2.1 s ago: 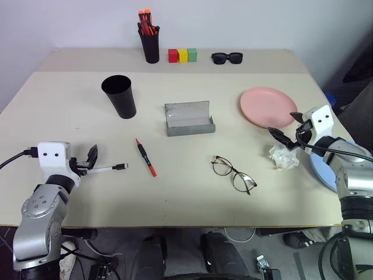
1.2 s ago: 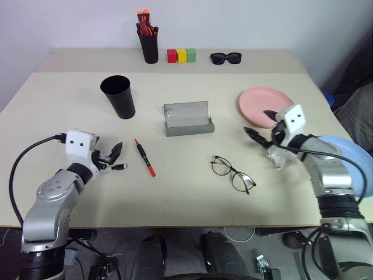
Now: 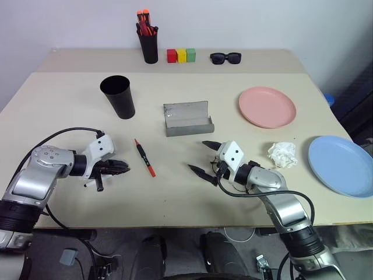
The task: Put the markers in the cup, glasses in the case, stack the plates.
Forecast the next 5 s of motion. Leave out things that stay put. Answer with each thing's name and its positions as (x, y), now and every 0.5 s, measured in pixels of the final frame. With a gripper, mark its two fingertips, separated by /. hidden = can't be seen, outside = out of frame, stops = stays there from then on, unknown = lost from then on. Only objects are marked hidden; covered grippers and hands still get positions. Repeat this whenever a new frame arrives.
white marker with black cap: (104, 176) (101, 179) (101, 179) (100, 178) (100, 176) (98, 156) hidden hidden (119, 87) (123, 91) (120, 94)
red and black marker: (146, 157) (146, 157) (146, 157) (142, 158) (142, 158) (142, 158) (144, 157) (145, 156) (146, 156) (146, 156) (140, 139)
left gripper: (128, 166)/(130, 169) (98, 114)/(99, 117) (92, 60)/(98, 61) (107, 108)/(115, 113) (111, 139)/(116, 143) (112, 142)/(114, 144) (111, 98)/(113, 100) (109, 55)/(112, 56) (103, 72)/(124, 71) (109, 109)/(135, 109) (117, 120)/(137, 119)
right gripper: (188, 164)/(202, 142) (175, 141)/(193, 120) (155, 128)/(176, 108) (162, 143)/(179, 120) (168, 159)/(181, 134) (170, 169)/(181, 142) (162, 148)/(177, 125) (154, 128)/(174, 107) (162, 135)/(179, 112) (177, 153)/(189, 127) (180, 155)/(190, 129)

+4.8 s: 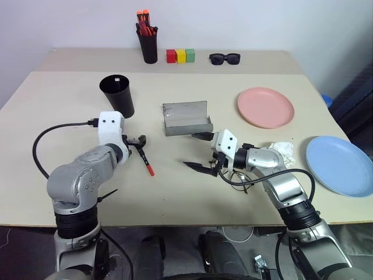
white marker with black cap: (119, 94) (121, 94) (122, 93) (122, 93) hidden hidden hidden (131, 94) stops
red and black marker: (146, 156) (131, 112) (116, 68) (100, 42) (114, 64) (128, 85) stops
gray glasses case: (189, 119) (189, 119) (189, 119) (189, 119) (191, 118) (193, 117) (193, 117) (192, 118) (188, 134) (184, 143) (183, 144)
left gripper: (120, 138)/(143, 137) (113, 93)/(129, 92) (106, 48)/(114, 47) (90, 19)/(97, 18) (96, 32)/(109, 30) (102, 44)/(121, 41) (148, 81)/(162, 87) (186, 127)/(189, 133) (178, 146)/(181, 150) (172, 153)/(175, 158) (177, 160)/(180, 168)
right gripper: (183, 162)/(191, 135) (176, 144)/(189, 119) (169, 127)/(187, 104) (158, 120)/(178, 99) (155, 126)/(174, 104) (152, 132)/(170, 109) (198, 141)/(216, 118) (241, 145)/(262, 124) (235, 153)/(255, 131) (232, 162)/(249, 140) (233, 165)/(246, 149)

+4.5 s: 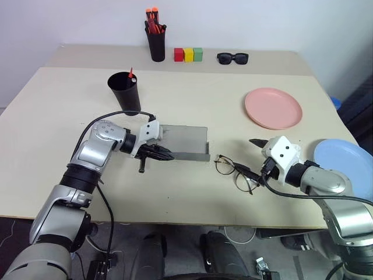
round thin-framed eyeglasses: (236, 174) (237, 173) (237, 172) (238, 168) (231, 154) (203, 140) (177, 137) (186, 145) (186, 151) stops
left gripper: (172, 153)/(175, 158) (177, 160)/(180, 168) (182, 167)/(186, 179) (183, 170)/(186, 183) (170, 163)/(174, 176) (152, 159)/(158, 170) (137, 162)/(144, 171) (138, 159)/(146, 168) (150, 148)/(156, 155) (168, 131)/(172, 136) (181, 122)/(184, 124)
right gripper: (232, 162)/(249, 140) (233, 165)/(246, 149) (234, 168)/(242, 158) (235, 164)/(238, 160) (229, 149)/(233, 146) (204, 134)/(207, 131) (177, 132)/(178, 129) (187, 143)/(189, 139) (195, 151)/(200, 140) (210, 156)/(220, 140) (224, 160)/(237, 141)

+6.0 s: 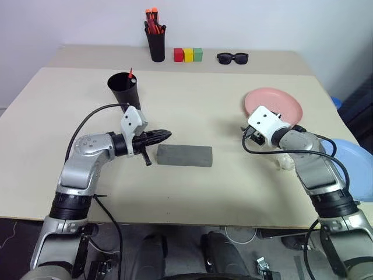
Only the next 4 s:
red and black marker: (127, 86) (127, 86) (127, 86) (126, 89) (125, 89) (125, 89) (125, 89) (123, 90) (121, 90)
pink plate: (273, 108) (273, 106) (306, 86) (346, 136) (346, 160) (346, 165) (346, 165) (344, 164) (343, 163)
crumpled white tissue: (288, 157) (288, 157) (288, 157) (283, 156) (282, 155) (283, 156) (321, 138) (328, 149) (325, 160)
left gripper: (170, 132)/(172, 134) (174, 145)/(175, 147) (182, 141)/(183, 143) (195, 143)/(197, 145) (197, 143)/(198, 145) (196, 139)/(197, 142) (197, 137)/(199, 140) (181, 128)/(183, 130) (148, 118)/(150, 120)
right gripper: (245, 129)/(262, 114) (260, 128)/(267, 119) (291, 116)/(295, 110) (331, 157)/(334, 149) (300, 161)/(312, 147) (281, 163)/(291, 150) (313, 144)/(321, 136) (307, 133)/(325, 121) (273, 124)/(294, 108)

